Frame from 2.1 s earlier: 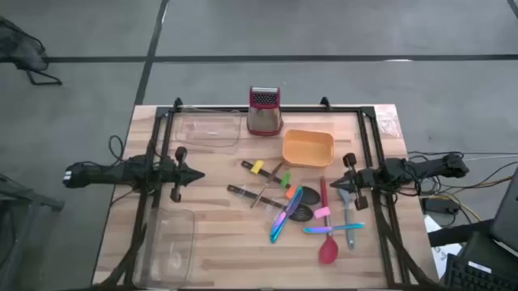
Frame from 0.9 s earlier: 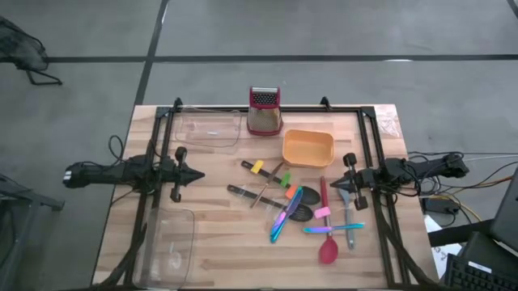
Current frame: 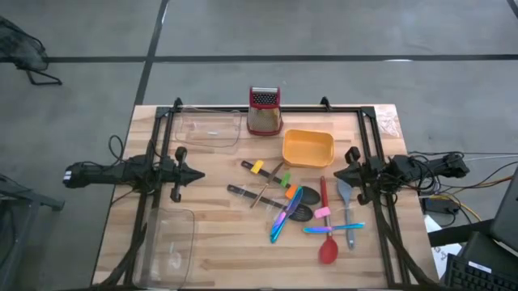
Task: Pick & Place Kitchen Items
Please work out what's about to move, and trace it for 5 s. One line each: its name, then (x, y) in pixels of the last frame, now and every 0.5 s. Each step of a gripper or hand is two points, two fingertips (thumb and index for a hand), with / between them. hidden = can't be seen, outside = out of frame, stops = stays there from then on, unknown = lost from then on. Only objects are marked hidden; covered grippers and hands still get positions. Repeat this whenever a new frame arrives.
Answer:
pink eraser: (322, 213) (322, 213) (322, 213) (322, 213) (322, 213) (322, 213) (322, 213) (317, 201) (313, 190) (306, 167) (299, 140)
robot's right gripper: (333, 175)/(333, 175) (324, 188)/(323, 182) (334, 202)/(333, 192) (339, 216)/(338, 206) (338, 215)/(337, 207) (336, 212)/(336, 207) (336, 210)/(336, 209) (340, 208)/(340, 206) (332, 195)/(331, 193) (321, 173)/(321, 172) (312, 146)/(313, 145)

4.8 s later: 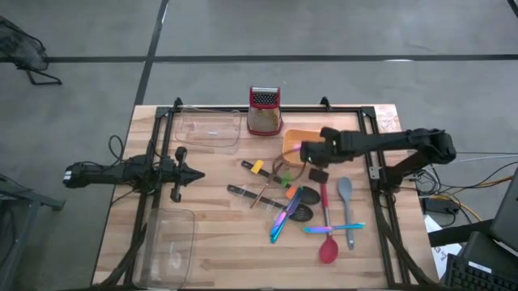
pink eraser: (302, 146) (295, 129) hidden hidden hidden hidden (295, 146) stops
robot's right gripper: (315, 156)/(316, 154) (306, 141)/(308, 139) (307, 147)/(308, 145) (308, 148)/(308, 147) (306, 147)/(306, 147) (292, 167)/(292, 164) (283, 187)/(280, 177) (277, 195)/(273, 186) (279, 200)/(275, 193) stops

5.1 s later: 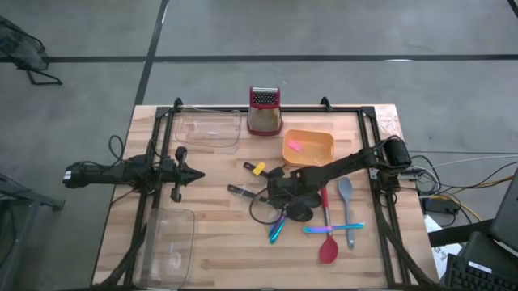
robot's right gripper: (277, 196)/(277, 196) (275, 194)/(274, 194) (274, 192)/(274, 192) (276, 190)/(275, 189) (281, 178)/(281, 178) (290, 161)/(291, 160) (302, 144)/(302, 143) (304, 144)/(305, 143) (305, 147)/(306, 147) (302, 147)/(305, 143) (288, 166)/(288, 158)

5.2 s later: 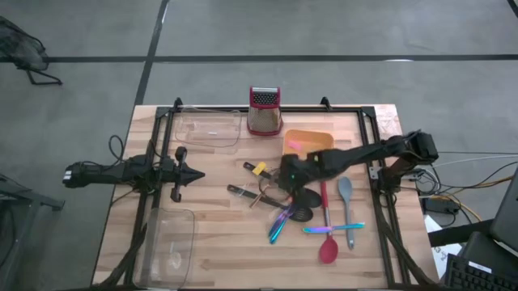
human hand: outside outside outside outside outside outside outside outside (98, 53)/(101, 60) (113, 49)/(114, 57) outside
robot's right gripper: (284, 192)/(282, 184) (283, 206)/(281, 200) (282, 210)/(279, 203) (276, 219)/(272, 211) (274, 218)/(270, 209) (274, 218)/(271, 212) (273, 216)/(271, 213) (271, 212)/(269, 209) (274, 187)/(273, 183) (283, 161)/(283, 160) (294, 155)/(294, 154)

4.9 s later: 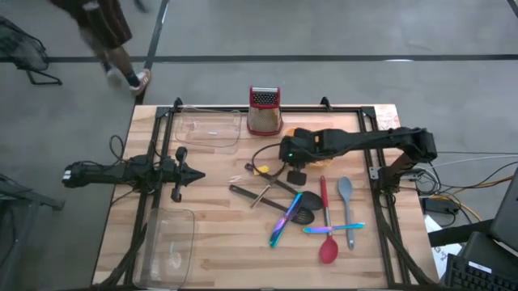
robot's right gripper: (289, 159)/(289, 159) (306, 143)/(307, 143) (309, 144)/(309, 142) (307, 145)/(309, 140) (290, 161)/(290, 152) (282, 170)/(281, 161) (267, 169)/(266, 161) (257, 148)/(257, 142) (258, 146)/(258, 142) (256, 157)/(256, 149) (252, 173)/(251, 163)

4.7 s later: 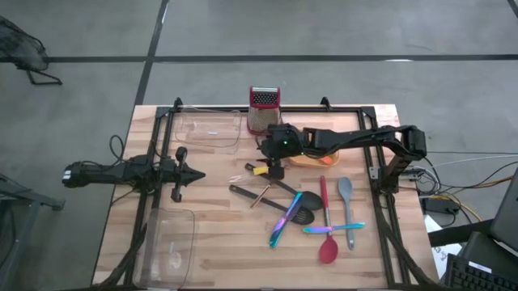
robot's right gripper: (257, 161)/(257, 151) (251, 174)/(250, 165) (246, 178)/(245, 169) (246, 178)/(245, 171) (247, 176)/(246, 175) (248, 174)/(248, 173) (256, 165)/(256, 164) (271, 157)/(272, 156) (298, 143)/(299, 142) (305, 146)/(306, 144) (306, 147)/(308, 145)

